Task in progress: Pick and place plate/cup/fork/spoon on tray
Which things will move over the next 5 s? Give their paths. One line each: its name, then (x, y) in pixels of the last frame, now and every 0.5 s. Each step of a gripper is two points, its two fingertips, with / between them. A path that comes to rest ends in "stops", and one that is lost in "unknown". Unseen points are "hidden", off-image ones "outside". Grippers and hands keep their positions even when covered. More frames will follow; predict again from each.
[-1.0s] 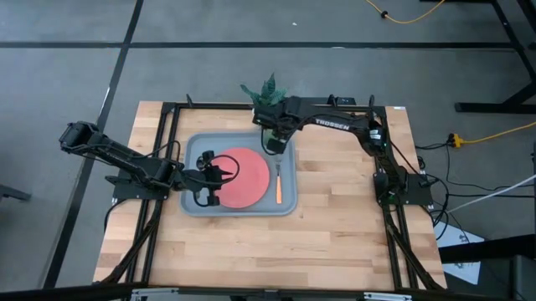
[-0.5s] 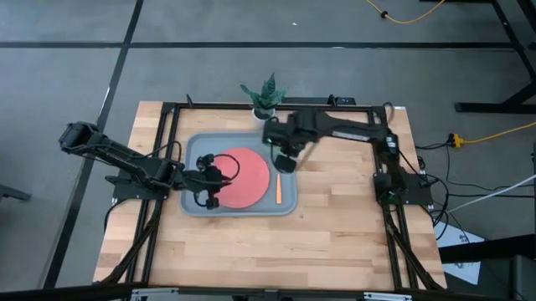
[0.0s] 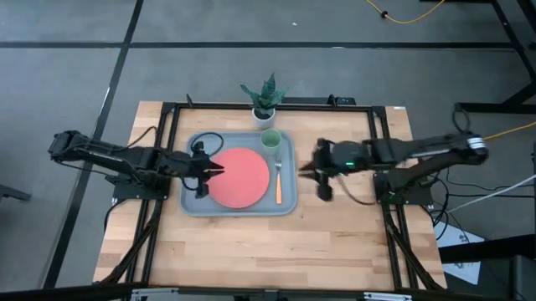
robot's left gripper: (225, 169)/(225, 172) (212, 202)/(212, 204) (197, 226)/(196, 228) (195, 223)/(195, 225) (196, 221)/(196, 223) (199, 224)/(199, 227) (211, 202)/(210, 204) (211, 192)/(210, 195) (213, 181)/(212, 184) stops
robot's right gripper: (298, 173)/(299, 169) (310, 185)/(310, 182) (310, 186)/(310, 182) (311, 186)/(310, 182) (311, 186)/(311, 183) (311, 186)/(311, 183) (315, 184)/(314, 180) (322, 180)/(321, 176) (327, 171)/(327, 168) stops

